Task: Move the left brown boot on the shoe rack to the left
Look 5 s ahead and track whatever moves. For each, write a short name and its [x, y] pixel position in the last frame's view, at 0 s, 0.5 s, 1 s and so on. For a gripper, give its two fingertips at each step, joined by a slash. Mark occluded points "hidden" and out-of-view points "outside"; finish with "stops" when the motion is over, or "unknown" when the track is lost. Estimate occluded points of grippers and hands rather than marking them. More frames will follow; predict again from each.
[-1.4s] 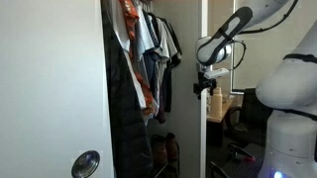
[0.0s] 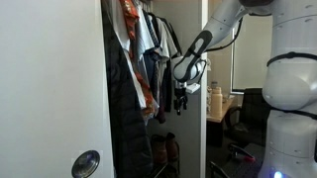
gripper: [185, 109]/[179, 114] [176, 117]/[173, 121] [170, 126]/[168, 131] [168, 135]/[166, 140] [165, 139]/[163, 144] [160, 142]/[158, 148] [158, 145]/[157, 150] [156, 147]/[156, 149] [156, 150]/[156, 150] [153, 148]/[153, 149] [149, 143]/[149, 143]

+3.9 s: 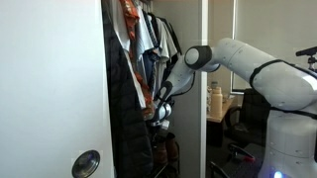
brown boot: [158, 150] [157, 150] [155, 150] [153, 150] [152, 152] [150, 154] [149, 157] [147, 160] [146, 162] stops
gripper: [157, 150]/[156, 150] [154, 149]/[153, 149] [149, 144]/[149, 144] [149, 142]/[149, 143] [146, 144]/[147, 145] [145, 146]/[146, 147] [146, 151]/[146, 151] [144, 154]/[145, 154] [144, 152]/[145, 153] [141, 148]/[144, 150] [140, 142]/[146, 148]

